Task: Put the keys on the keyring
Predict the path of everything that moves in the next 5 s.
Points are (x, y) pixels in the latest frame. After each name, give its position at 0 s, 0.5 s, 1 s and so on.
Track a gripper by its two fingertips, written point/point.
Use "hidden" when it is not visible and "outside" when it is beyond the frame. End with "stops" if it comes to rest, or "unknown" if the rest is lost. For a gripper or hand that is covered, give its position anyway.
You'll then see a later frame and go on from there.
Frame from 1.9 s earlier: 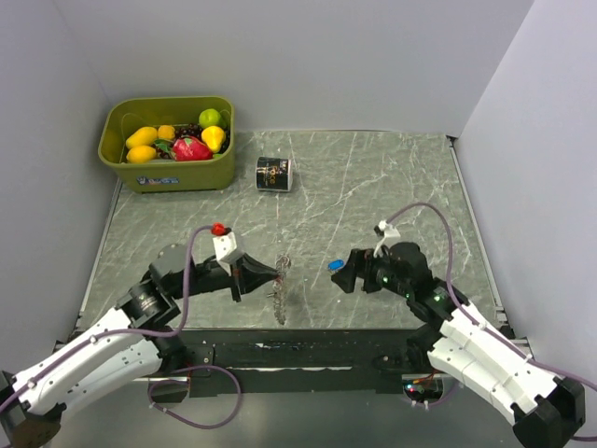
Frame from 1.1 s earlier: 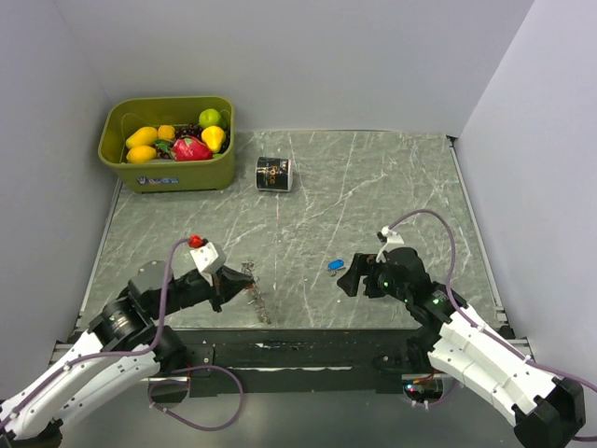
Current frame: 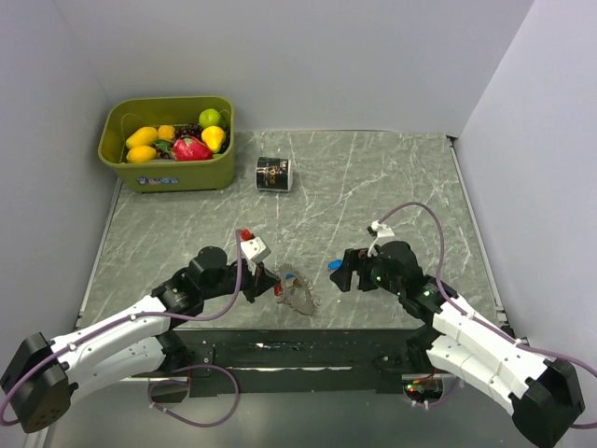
large metal keyring with small rings: (297, 290) (298, 289) (300, 289) (300, 290) (300, 290) (299, 291) (291, 296) (280, 307) (283, 312) (288, 316) (289, 318)
key with blue tag: (335, 267) (335, 267) hidden hidden hidden (328, 266) (330, 273) (327, 284) (323, 298) (319, 303) (308, 306)
robot's left gripper: (280, 280)/(280, 280) (281, 281)/(281, 281) (282, 282)/(282, 282) (281, 284)/(281, 284) (281, 285)/(281, 285) (280, 285)/(280, 285) (279, 284)/(279, 284) (278, 287)/(278, 287) (284, 296)/(284, 296) (286, 298)/(286, 298) (287, 300)/(287, 300)
robot's right gripper: (331, 276)/(356, 271) (326, 269)/(348, 266) (324, 265)/(337, 263) (325, 268)/(333, 267) (328, 268)/(328, 268) (331, 264)/(331, 264) (334, 269)/(334, 269) (333, 277)/(333, 277) (327, 294)/(327, 294) (322, 298)/(322, 298) (308, 298)/(308, 298)

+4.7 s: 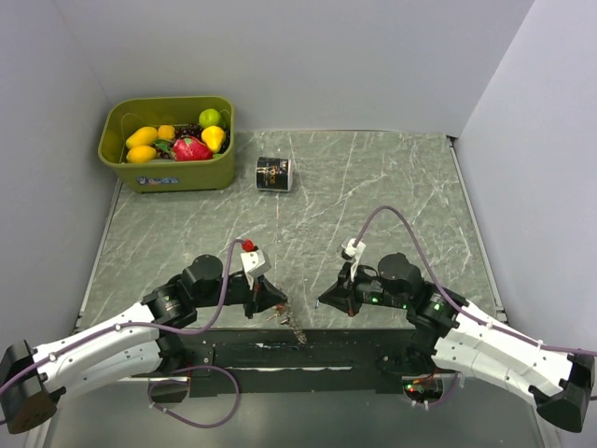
key with blue tag: (317, 304) (300, 308) (293, 313) (293, 312) (294, 311) (296, 314) (291, 317) (290, 320) (288, 319) stops
robot's right gripper: (319, 298)/(319, 298) (301, 300)/(301, 300) (290, 306)/(290, 306) (291, 302)/(291, 302) (291, 302)/(291, 302) (297, 308)/(297, 308) (294, 313)/(294, 313) (291, 310)/(291, 310) stops

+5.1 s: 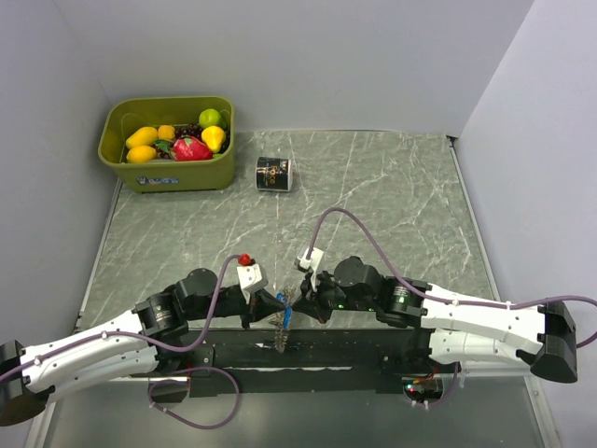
large metal keyring with small rings: (283, 320) (288, 323) (292, 321) (295, 320) (298, 319) (295, 321) (294, 323) (293, 322) (294, 318) (291, 315) (296, 322)
key with blue tag: (287, 315) (292, 316) (295, 315) (299, 314) (301, 314) (299, 315) (297, 316) (296, 316) (299, 314) (306, 314) (301, 316)
robot's left gripper: (285, 307)/(285, 307) (288, 305)/(288, 305) (290, 299)/(290, 299) (293, 298)/(293, 298) (297, 300)/(297, 300) (297, 303)/(297, 303) (298, 304)/(298, 304) (295, 303)/(295, 303) (292, 300)/(292, 300) (290, 297)/(290, 297) (293, 306)/(293, 306)
robot's right gripper: (292, 306)/(292, 306) (296, 307)/(296, 307) (300, 302)/(300, 302) (304, 303)/(304, 303) (304, 305)/(304, 305) (300, 307)/(300, 307) (301, 308)/(301, 308) (297, 305)/(297, 305) (302, 303)/(302, 303) (308, 309)/(308, 309) (302, 310)/(302, 310)

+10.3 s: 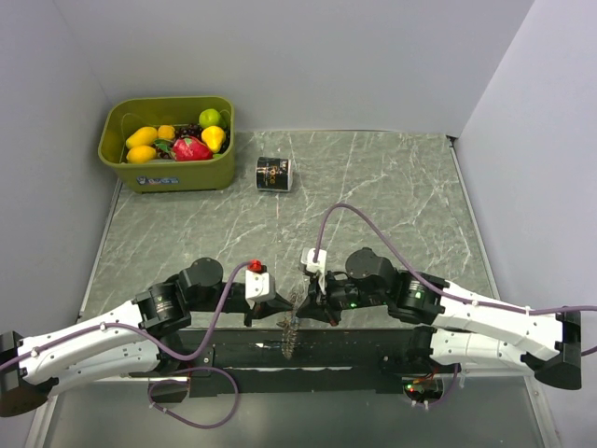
robot's right gripper: (297, 313)/(297, 313) (296, 310)/(296, 310) (297, 306)/(297, 306) (298, 306)/(298, 306) (310, 322)/(317, 288) (304, 326)/(304, 297) (296, 317)/(296, 310) (300, 314)/(300, 305) (299, 317)/(299, 306) (298, 315)/(298, 309) (297, 312)/(297, 312)

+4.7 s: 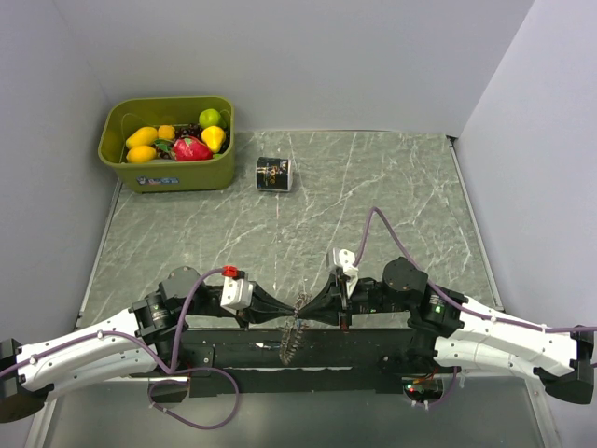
large metal keyring with small rings: (294, 329) (299, 327) (298, 328) (300, 330) (302, 327) (302, 320) (303, 313) (300, 319) stops
key with blue tag: (298, 323) (302, 320) (304, 320) (306, 320) (307, 317) (307, 311) (307, 305) (306, 311) (306, 315) stops
robot's left gripper: (295, 312)/(295, 312) (292, 302)/(292, 312) (290, 283)/(291, 306) (298, 301)/(297, 315) (303, 311)/(303, 311) (301, 308)/(301, 308) (301, 297)/(301, 297) (301, 303)/(301, 303) (300, 306)/(300, 306) (298, 306)/(298, 307) (290, 277)/(292, 301)
robot's right gripper: (297, 313)/(297, 313) (300, 309)/(300, 309) (302, 308)/(302, 308) (303, 309)/(303, 309) (303, 309)/(303, 309) (311, 310)/(314, 294) (308, 312)/(313, 283) (304, 307)/(308, 285) (299, 306)/(300, 296) (299, 303)/(299, 303) (299, 306)/(299, 306)

